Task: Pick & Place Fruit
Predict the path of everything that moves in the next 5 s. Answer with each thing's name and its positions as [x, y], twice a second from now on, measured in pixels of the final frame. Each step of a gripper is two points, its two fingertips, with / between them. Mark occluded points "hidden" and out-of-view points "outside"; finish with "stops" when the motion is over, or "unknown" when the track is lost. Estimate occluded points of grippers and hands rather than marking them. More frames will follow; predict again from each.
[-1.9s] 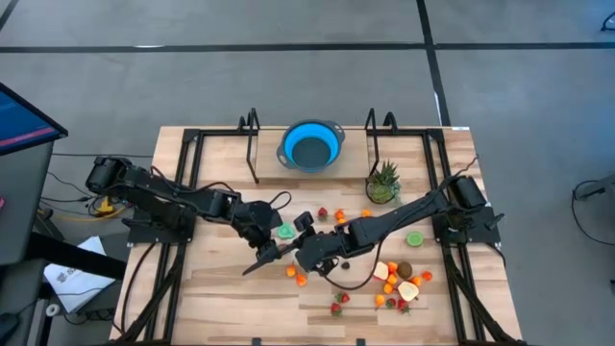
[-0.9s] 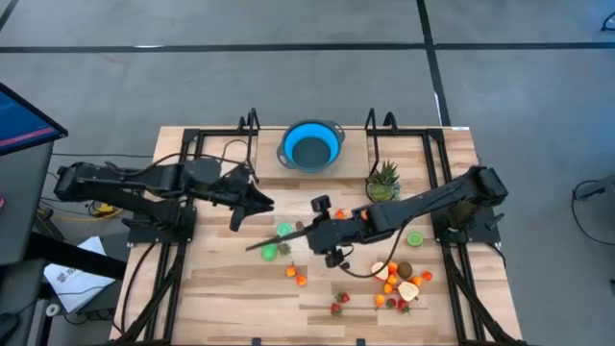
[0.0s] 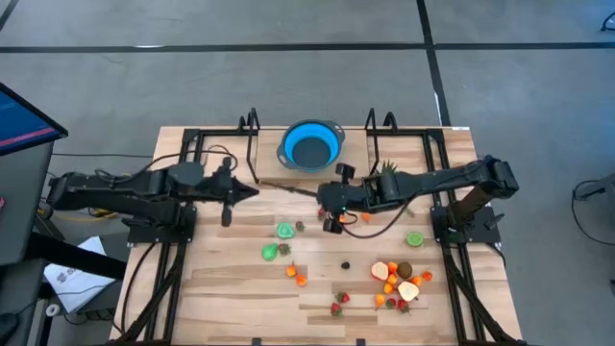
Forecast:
black knife: [292, 189] [316, 158] [333, 138] [342, 129] [341, 132] [334, 129] [331, 135] [330, 140] [334, 142] [338, 146] [345, 143]
robot's left gripper: [258, 193]/[258, 193] [240, 206]/[240, 206] [240, 207]/[240, 207] [240, 206]/[240, 206] [242, 207]/[242, 207] [243, 208]/[243, 208] [251, 205]/[251, 211] [256, 194]/[256, 203] [270, 186]/[271, 193] [289, 180]/[290, 187] [291, 164]/[293, 176]
robot's right gripper: [320, 198]/[321, 194] [339, 176]/[341, 173] [348, 158]/[351, 157] [350, 155]/[352, 154] [347, 158]/[350, 158] [340, 152]/[343, 151] [342, 160]/[345, 159] [347, 164]/[350, 162] [353, 164]/[356, 162] [356, 169]/[359, 166] [368, 165]/[370, 163]

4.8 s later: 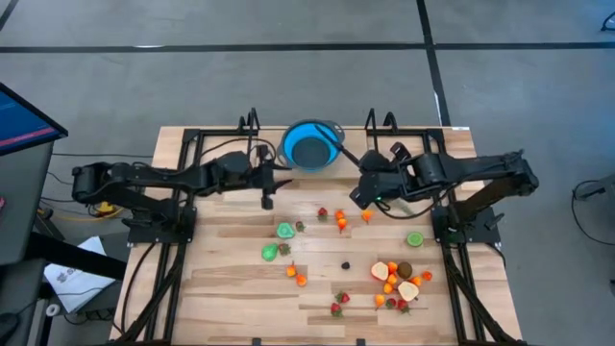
black knife: [339, 147] [354, 137] [358, 136] [359, 137] [359, 137] [359, 137] [359, 137] [359, 137] [358, 137] [358, 137] [350, 141]
blue and gray bowl: [310, 146] [310, 146] [310, 146] [310, 146] [310, 145] [309, 144] [306, 143] [293, 143] [289, 144] [285, 144] [284, 145]
robot's left gripper: [292, 168]/[293, 178] [300, 160]/[301, 173] [307, 165]/[307, 176] [305, 166]/[304, 178] [303, 161]/[304, 171] [304, 164]/[304, 166] [302, 162]/[302, 164] [287, 160]/[287, 162] [283, 161]/[284, 163] [286, 163]/[287, 171] [283, 150]/[287, 164]
robot's right gripper: [362, 169]/[364, 166] [378, 159]/[380, 157] stops

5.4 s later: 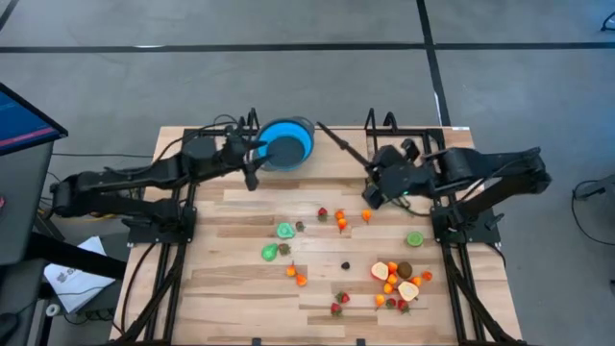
black knife: [343, 145] [326, 161] [334, 149] [334, 141] [333, 144] [332, 148] [331, 153] [331, 154] [331, 155] hidden hidden
robot's left gripper: [267, 144]/[272, 155] [250, 151]/[252, 158] [250, 154]/[252, 160] [250, 154]/[252, 160] [250, 154]/[252, 160] [250, 154]/[252, 160] [250, 154]/[252, 160] [250, 154]/[252, 160] [250, 154]/[252, 160] [250, 154]/[252, 159] [252, 160]/[254, 165]
robot's right gripper: [365, 169]/[367, 167] [344, 186]/[347, 184] [346, 172]/[349, 170] [345, 161]/[348, 160] [346, 163]/[348, 161] [343, 164]/[346, 162] [341, 167]/[348, 161] [331, 163]/[331, 163] [326, 169]/[326, 169] [328, 163]/[328, 163] [321, 169]/[321, 169]

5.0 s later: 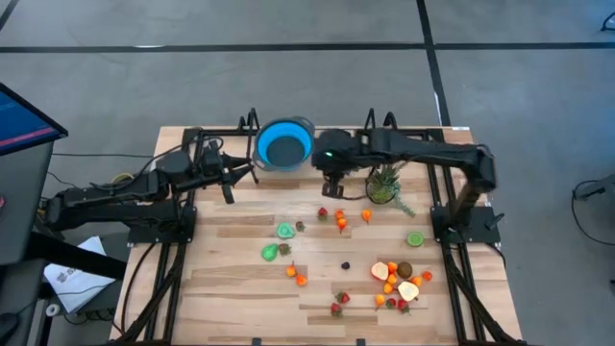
robot's left gripper: [252, 160]/[254, 165] [254, 165]/[256, 171] [255, 169]/[256, 174] [255, 169]/[256, 174] [255, 169]/[256, 174] [257, 170]/[258, 175] [263, 174]/[264, 179] [263, 173]/[264, 178] [264, 172]/[265, 177] [262, 188]/[262, 190] [255, 191]/[255, 191]
robot's right gripper: [321, 169]/[321, 169] [327, 186]/[327, 186] [338, 207]/[338, 207] [342, 208]/[342, 208] [342, 208]/[342, 208] [342, 209]/[342, 209] [342, 207]/[342, 207] [342, 199]/[342, 199] [342, 199]/[342, 199] [342, 199]/[342, 199] [341, 205]/[341, 205]

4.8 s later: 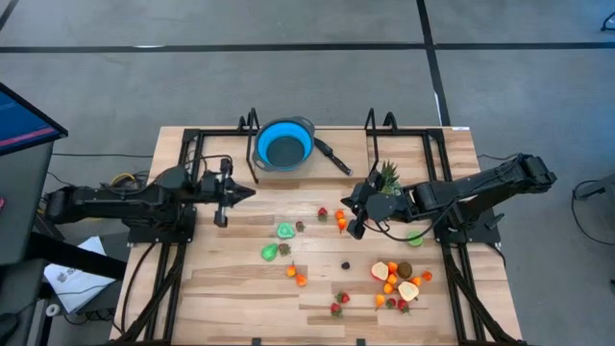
small orange fruit: [342, 223] [342, 223] [342, 223] [342, 223] [342, 223] [342, 223] hidden hidden [353, 238] [352, 232] [352, 227]
robot's right gripper: [341, 202]/[341, 202] [345, 206]/[345, 206] [342, 209]/[342, 209] [333, 215]/[340, 208] [334, 214]/[344, 205] [333, 216]/[342, 207] [336, 218]/[345, 211] [337, 219]/[343, 214] [330, 217]/[336, 212] [329, 216]/[335, 210] [325, 214]/[333, 207]

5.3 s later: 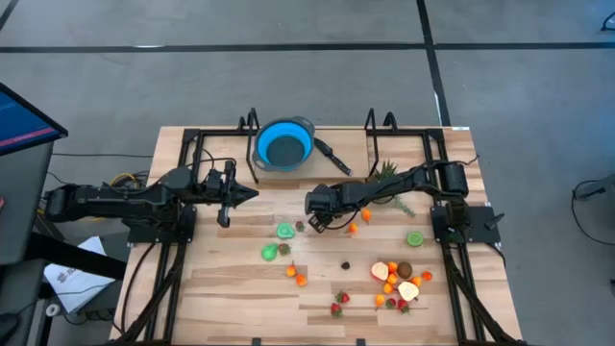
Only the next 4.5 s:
robot's right gripper: [324, 213]/[331, 206] [327, 217]/[334, 211] [326, 218]/[332, 212] [326, 218]/[331, 213] [327, 218]/[331, 213] [330, 211]/[334, 207] [319, 195]/[323, 190] [302, 169]/[306, 164] [295, 151]/[299, 146] [286, 145]/[289, 141]

